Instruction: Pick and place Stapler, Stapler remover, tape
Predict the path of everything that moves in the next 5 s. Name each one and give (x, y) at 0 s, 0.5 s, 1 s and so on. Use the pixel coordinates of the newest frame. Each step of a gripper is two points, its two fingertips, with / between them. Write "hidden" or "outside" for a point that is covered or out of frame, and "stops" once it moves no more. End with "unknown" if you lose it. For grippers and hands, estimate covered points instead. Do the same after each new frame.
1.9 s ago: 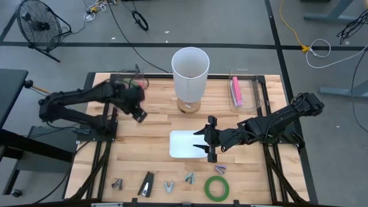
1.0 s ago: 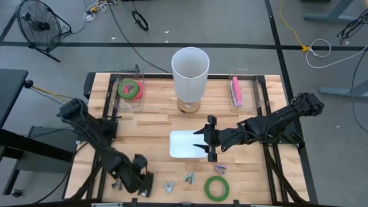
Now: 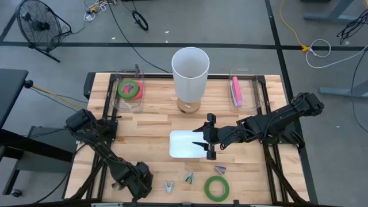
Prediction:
black stapler: (146, 184) (151, 169) (156, 155) (168, 129) (175, 122) (177, 120) (179, 119) (181, 118) (183, 111) (205, 112) (235, 102)
robot's left gripper: (137, 183)/(142, 188) (141, 182)/(142, 183) (150, 156)/(151, 157) (163, 122)/(164, 124) (171, 117)/(172, 118) (172, 115)/(173, 117) (172, 116)/(174, 118) (173, 118)/(175, 120) stops
robot's right gripper: (193, 142)/(193, 132) (192, 142)/(193, 132) (192, 142)/(192, 132) (185, 136)/(186, 126) (176, 128)/(178, 118) (174, 121)/(176, 114) (175, 120)/(177, 115) (180, 120)/(182, 116) (185, 117)/(187, 113) (204, 120)/(206, 116) (235, 105)/(238, 103)

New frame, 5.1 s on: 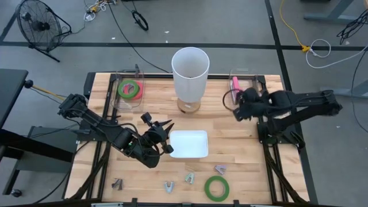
robot's right gripper: (239, 102)/(242, 100) (248, 94)/(252, 92) (251, 96)/(254, 95) (249, 99)/(252, 98) (245, 100)/(255, 97) (245, 100)/(255, 97) (237, 96)/(246, 93) (223, 113)/(227, 108) (224, 156)/(226, 146) (222, 176)/(225, 165) (219, 174)/(223, 163)

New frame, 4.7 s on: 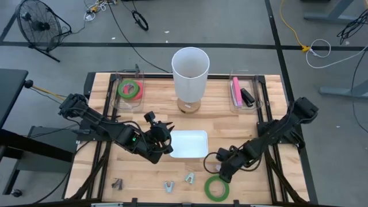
purple staple remover: (220, 170) (220, 170) (220, 170) (220, 170) (220, 170) (220, 170) (220, 170) (220, 170) (218, 165) (212, 154) (202, 146)
robot's right gripper: (220, 174)/(224, 163) (220, 174)/(223, 163) (222, 170)/(224, 165) (223, 169)/(224, 168) (223, 169)/(224, 166) (223, 169)/(224, 167) (223, 169)/(224, 167) (223, 170)/(223, 169) (221, 164)/(221, 164) (215, 150)/(215, 150) (203, 143)/(203, 143)

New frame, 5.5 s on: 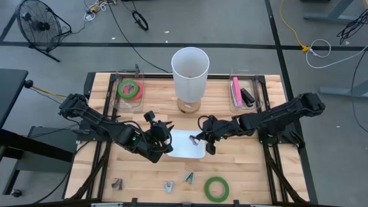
purple staple remover: (194, 140) (195, 146) stops
robot's left gripper: (172, 122)/(174, 125) (173, 125)/(174, 128) (173, 156)/(173, 159) (164, 181)/(164, 185) (166, 183)/(164, 190) (167, 179)/(165, 188) (167, 181)/(166, 183) (166, 182)/(166, 183) (169, 182)/(167, 189) (173, 182)/(171, 191) (175, 182)/(173, 190)

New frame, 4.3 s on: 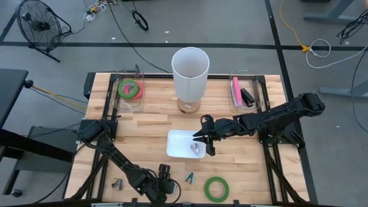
light blue staple remover: (173, 186) (174, 185) (176, 185) (178, 184) (179, 183) (182, 183) (184, 182) (184, 182) (184, 182) (181, 177) (179, 153)
robot's left gripper: (172, 181)/(170, 190) (175, 183)/(172, 192) (171, 184)/(171, 184) (172, 182)/(172, 183) (175, 176)/(174, 183) (181, 176)/(179, 185) (184, 183)/(182, 191) (186, 182)/(183, 189) (185, 183)/(183, 188) (182, 180)/(181, 184) (180, 147)/(180, 152)

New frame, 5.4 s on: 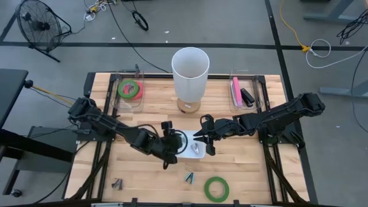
robot's left gripper: (181, 135)/(183, 144) (183, 145)/(183, 156) (185, 169)/(184, 179) (186, 172)/(186, 183) (185, 172)/(187, 182) (186, 174)/(187, 180) (187, 176)/(187, 178) (187, 176)/(186, 181) (189, 169)/(187, 178) (191, 169)/(188, 178) (192, 170)/(190, 180)

